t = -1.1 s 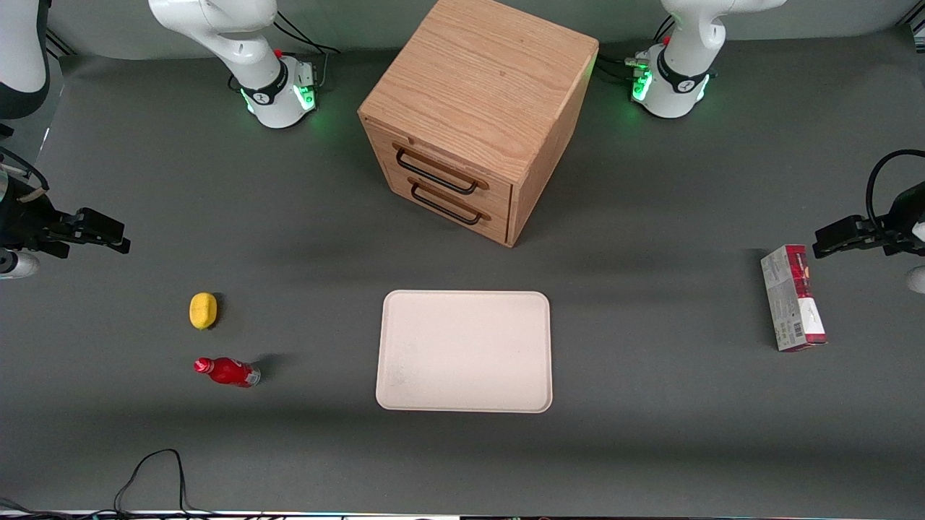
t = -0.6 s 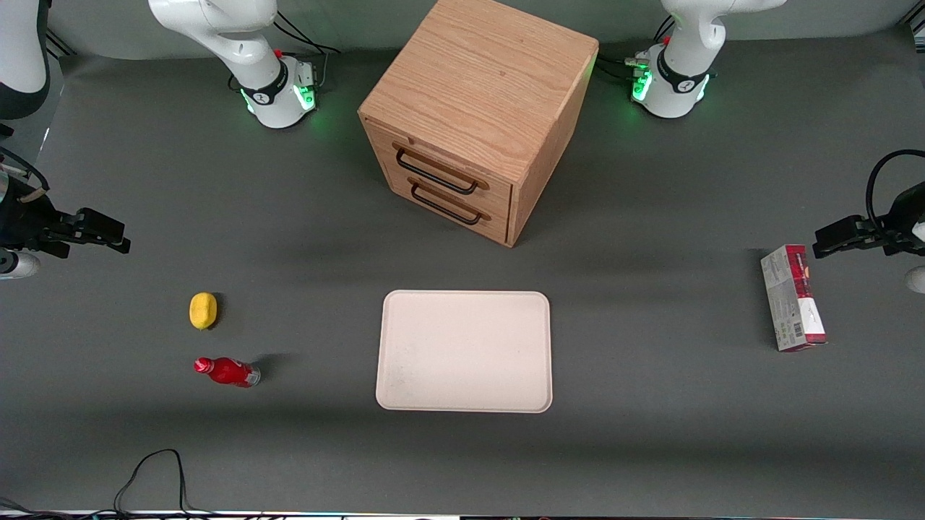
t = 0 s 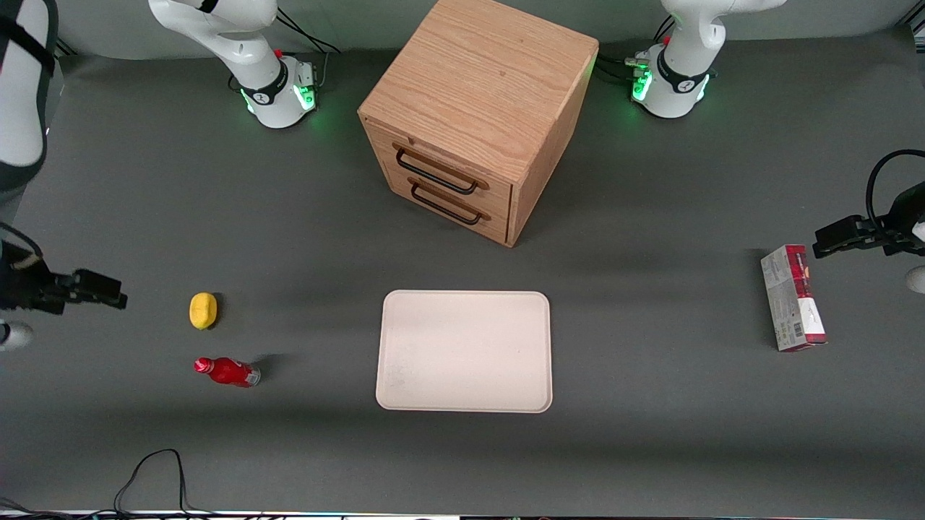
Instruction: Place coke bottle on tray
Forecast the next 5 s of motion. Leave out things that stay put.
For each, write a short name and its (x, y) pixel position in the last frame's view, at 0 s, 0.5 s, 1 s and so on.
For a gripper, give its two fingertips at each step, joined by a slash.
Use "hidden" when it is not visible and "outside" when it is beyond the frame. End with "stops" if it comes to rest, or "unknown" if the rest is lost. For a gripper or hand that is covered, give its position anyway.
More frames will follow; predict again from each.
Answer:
red coke bottle: (228, 371) (228, 371) (228, 371) (228, 371) (228, 371) (228, 371) (219, 360) (201, 336) (182, 313) (262, 308) (371, 314)
gripper: (68, 309)/(124, 305) (101, 335)/(155, 329) (141, 363)/(190, 357) (185, 377)/(228, 371) (193, 373)/(234, 368) (204, 372)/(226, 370) (203, 374)/(218, 372) (143, 349)/(161, 347) (108, 302)/(129, 298) (243, 303)/(264, 295) (357, 298)/(374, 287)

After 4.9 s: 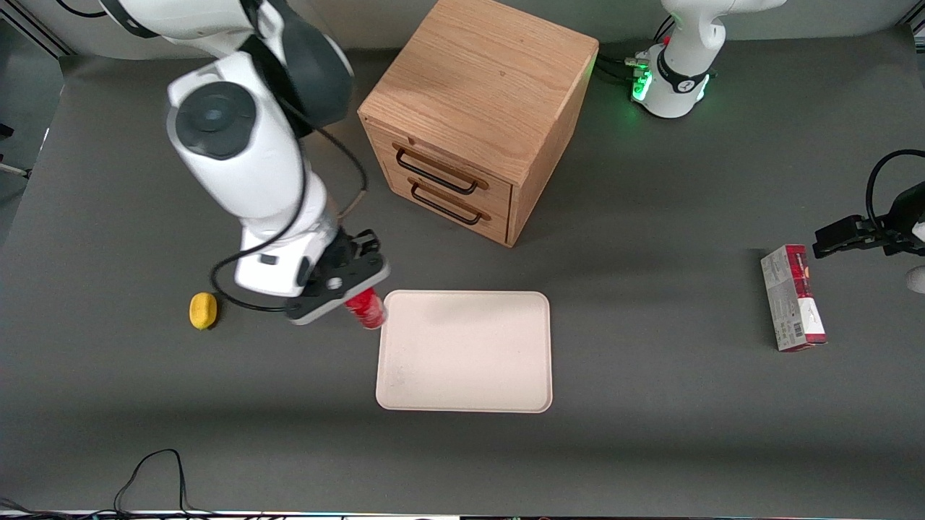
red coke bottle: (363, 303) (390, 340) (391, 359) (392, 368) stops
gripper: (345, 294)/(363, 284) (373, 332)/(388, 323) (384, 356)/(398, 347) (382, 365)/(397, 356) (358, 369)/(400, 344) (302, 314)/(355, 286) (227, 279)/(288, 256) (95, 271)/(155, 264) (73, 250)/(131, 246) stops

